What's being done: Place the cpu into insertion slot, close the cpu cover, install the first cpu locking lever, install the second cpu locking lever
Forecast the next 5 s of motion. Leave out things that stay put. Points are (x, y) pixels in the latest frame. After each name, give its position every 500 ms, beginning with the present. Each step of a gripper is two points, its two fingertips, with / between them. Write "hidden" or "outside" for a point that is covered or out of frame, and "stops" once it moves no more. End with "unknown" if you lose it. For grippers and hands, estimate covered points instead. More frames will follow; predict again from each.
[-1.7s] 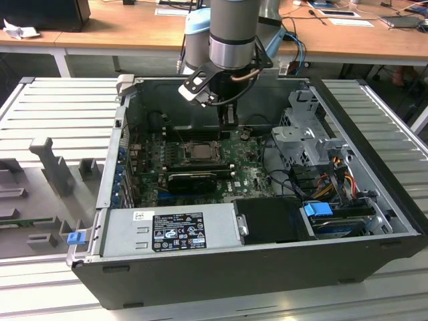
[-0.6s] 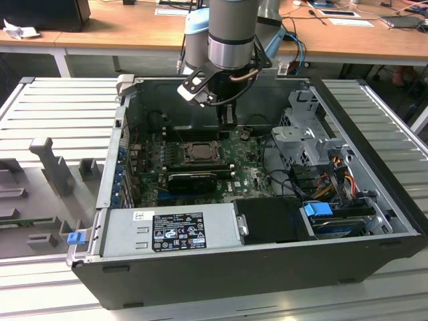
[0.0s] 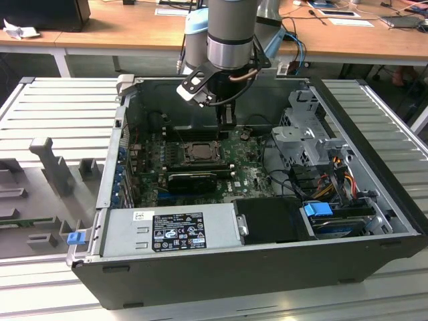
gripper: (223, 140)/(223, 139) (220, 140)/(220, 140) (210, 143)/(210, 143) (205, 144)/(205, 143) (204, 144)/(204, 144) (201, 144)/(201, 144) (201, 143)/(201, 143) (201, 141)/(201, 141) (202, 135)/(202, 135) (202, 128)/(202, 128) (202, 124)/(202, 124)

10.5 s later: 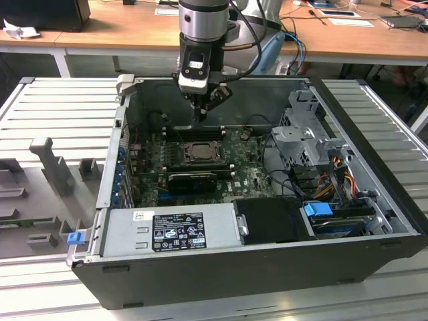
gripper: (200, 122)/(200, 122) (200, 122)/(200, 122) (199, 122)/(199, 122) (199, 122)/(199, 122) (199, 122)/(199, 122) (199, 122)/(198, 122) (198, 122)/(198, 122) (198, 122)/(198, 122) (198, 123)/(198, 123) (195, 123)/(195, 123) (189, 124)/(189, 124)

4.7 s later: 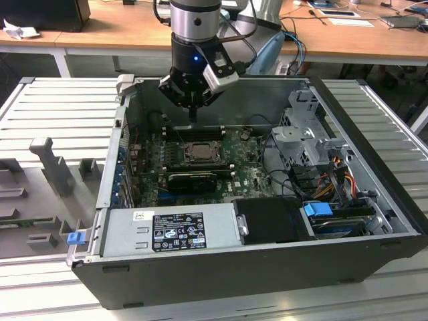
metal cpu locking lever: (176, 132) (176, 132) (176, 132) (176, 132) (176, 132) (176, 132) (176, 132) (176, 132) (178, 132) (183, 130) (192, 134)
gripper: (193, 123)/(192, 123) (187, 125)/(187, 125) (185, 127)/(185, 128) (178, 129)/(178, 129) (173, 131)/(173, 131) (167, 133)/(167, 133) (166, 133)/(166, 133) (166, 130)/(166, 130) (167, 129)/(167, 129) (176, 128)/(176, 128) (185, 128)/(184, 128)

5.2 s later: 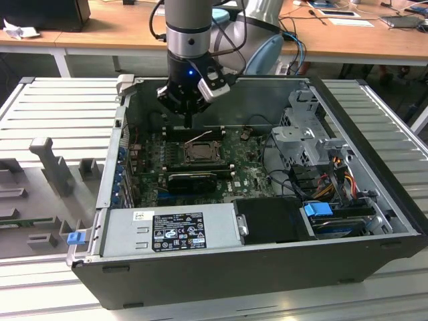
gripper: (188, 128)/(187, 128) (190, 127)/(190, 127) (191, 128)/(191, 128) (196, 132)/(196, 132) (197, 133)/(197, 133) (199, 134)/(198, 134) (201, 135)/(200, 135) (202, 136)/(201, 136) (203, 137)/(203, 137) (206, 138)/(206, 138) (207, 139)/(207, 139)

